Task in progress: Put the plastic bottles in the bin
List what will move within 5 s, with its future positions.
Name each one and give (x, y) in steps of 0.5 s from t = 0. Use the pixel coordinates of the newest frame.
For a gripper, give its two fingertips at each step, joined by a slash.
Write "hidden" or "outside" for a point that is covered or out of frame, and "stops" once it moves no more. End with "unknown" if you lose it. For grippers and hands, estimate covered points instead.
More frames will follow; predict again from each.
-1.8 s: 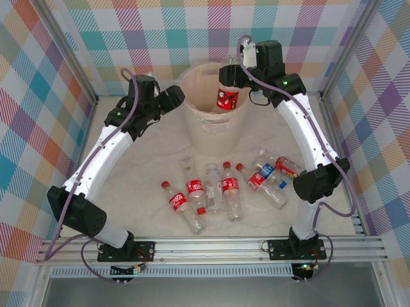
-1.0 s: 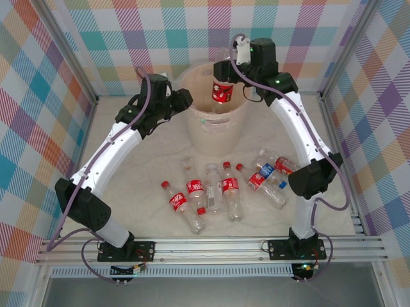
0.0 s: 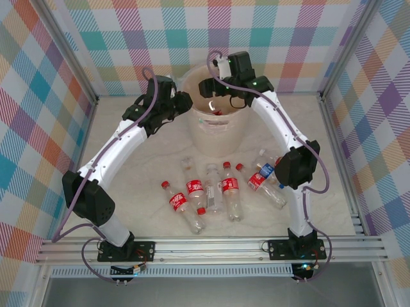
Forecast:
Coca-Cola bottle with red cap: (184, 209) (184, 209) (184, 209) (184, 209) (184, 209) (184, 209) (185, 209) (185, 201) (180, 182) (174, 161) (179, 141)
robot's left gripper: (184, 103)/(188, 101) (184, 102)/(188, 100) (185, 99)/(190, 97) (172, 101)/(193, 95) (150, 153)/(169, 142) (162, 199)/(177, 186) (171, 205)/(182, 191) (174, 197)/(183, 186) (169, 170)/(178, 161) (163, 151)/(174, 144) (173, 130)/(184, 127)
robot's right gripper: (201, 88)/(219, 84) (227, 75)/(248, 72) (269, 135)/(289, 140) (250, 157)/(265, 165) (248, 149)/(264, 157) (252, 150)/(268, 157) (255, 152)/(272, 160) (256, 153)/(273, 160) (256, 149)/(272, 156) (253, 146)/(267, 154) (233, 146)/(243, 148)

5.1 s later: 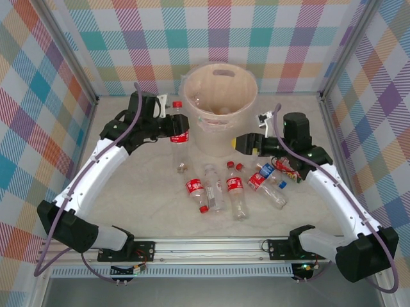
Coca-Cola bottle with red cap: (180, 138) (194, 139) (200, 140) (202, 137) (202, 131) (203, 126) (210, 88) (218, 72) (219, 90) (220, 97) (225, 114)
robot's left gripper: (175, 126)/(186, 124) (192, 124)/(201, 126) (201, 129)/(210, 134) (204, 129)/(213, 133) (205, 129)/(214, 133) (198, 125)/(214, 135) (157, 92)/(178, 92) (164, 99)/(180, 91) (173, 102)/(186, 96) (177, 101)/(190, 95) (178, 101)/(190, 96)
robot's right gripper: (232, 143)/(242, 144) (217, 126)/(227, 123) (204, 116)/(214, 115) (199, 117)/(207, 116) (200, 116)/(206, 115) (203, 105)/(209, 104) (213, 60)/(219, 59) (226, 35)/(234, 34) (216, 66)/(222, 65) (213, 77)/(220, 76) (207, 91)/(219, 89)

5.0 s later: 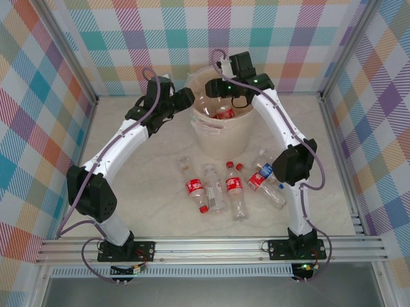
white-capped bottle with colorful label: (284, 166) (284, 166) (284, 166) (284, 166) (284, 166) (284, 166) (289, 162) (297, 156) (288, 147) (255, 133) (247, 126)
robot's left gripper: (178, 101)/(190, 96) (179, 100)/(192, 94) (176, 83)/(194, 78) (170, 94)/(189, 89) (159, 131)/(177, 124) (160, 172)/(175, 161) (162, 157)/(177, 146) (164, 144)/(179, 133) (168, 128)/(181, 117) (206, 120)/(218, 117) (231, 131)/(243, 133)
robot's right gripper: (207, 90)/(219, 89) (214, 78)/(229, 77) (281, 109)/(298, 113) (288, 155)/(305, 161) (285, 161)/(302, 167) (279, 162)/(300, 166) (281, 166)/(301, 170) (290, 166)/(302, 170) (288, 140)/(297, 145) (254, 134)/(259, 137) (242, 130)/(246, 133)

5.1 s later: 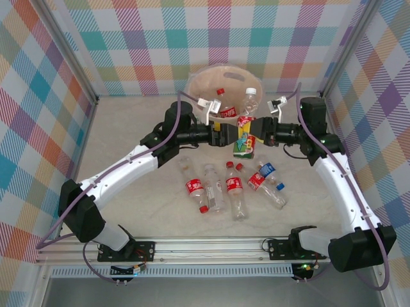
white-capped bottle with colorful label: (246, 125) (245, 120) (243, 122) (242, 124) (242, 126) (245, 113) (243, 95) (236, 79) (238, 98) (238, 106) (240, 108)
robot's left gripper: (232, 131)/(244, 134) (238, 146)/(247, 150) (242, 142)/(248, 145) (238, 144)/(245, 148) (237, 145)/(245, 150) (233, 139)/(246, 148) (194, 125)/(207, 128) (181, 115)/(196, 108) stops
robot's right gripper: (242, 129)/(246, 133) (241, 123)/(245, 127) (239, 124)/(243, 128) (250, 98)/(260, 104) (237, 104)/(248, 109) (241, 98)/(249, 102) (244, 52)/(255, 54) (229, 60)/(241, 58) (228, 83)/(239, 81) (227, 73)/(243, 70) (234, 84)/(249, 82)

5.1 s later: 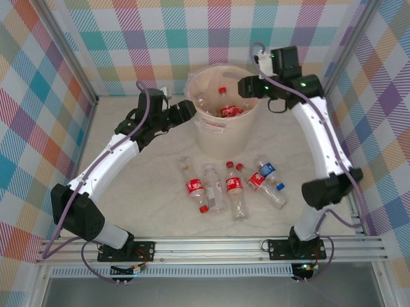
small bottle with blue label and cap: (268, 172) (268, 172) (268, 172) (268, 172) (273, 171) (282, 170) (292, 158) (301, 138) (276, 122) (251, 107) (231, 94)
robot's left gripper: (179, 115)/(193, 108) (179, 116)/(193, 110) (178, 117)/(192, 110) (178, 119)/(192, 112) (178, 120)/(192, 114) (180, 121)/(194, 115) (182, 121)/(195, 113) (181, 118)/(194, 110) (168, 116)/(182, 108) (180, 106)/(194, 99) (182, 109)/(197, 102)
robot's right gripper: (242, 87)/(257, 85) (279, 144)/(295, 148) (266, 161)/(284, 166) (262, 164)/(281, 171) (264, 167)/(283, 174) (274, 169)/(286, 174) (293, 156)/(303, 161) (298, 134)/(308, 140) (274, 81)/(284, 83) (230, 76)/(240, 77) (225, 90)/(235, 89)

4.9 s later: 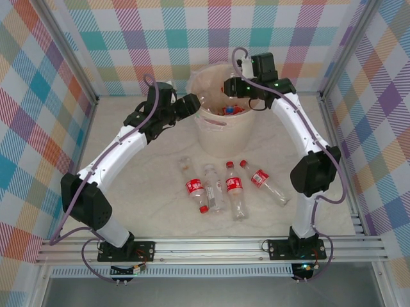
small bottle with blue label and cap: (231, 94) (228, 96) (226, 98) (223, 100) stops
Coca-Cola bottle with red cap: (266, 184) (266, 183) (267, 183) (267, 182) (265, 185) (265, 185) (274, 187) (279, 180) (286, 145) (276, 112) (251, 92)
robot's right gripper: (226, 88)/(235, 87) (221, 98)/(235, 97) (220, 88)/(237, 86) (263, 111)/(284, 111) (259, 170)/(280, 175) (251, 174)/(271, 179) (268, 174)/(284, 181) (273, 171)/(285, 177) (280, 134)/(291, 139) (268, 60)/(278, 62) (237, 50)/(247, 52)

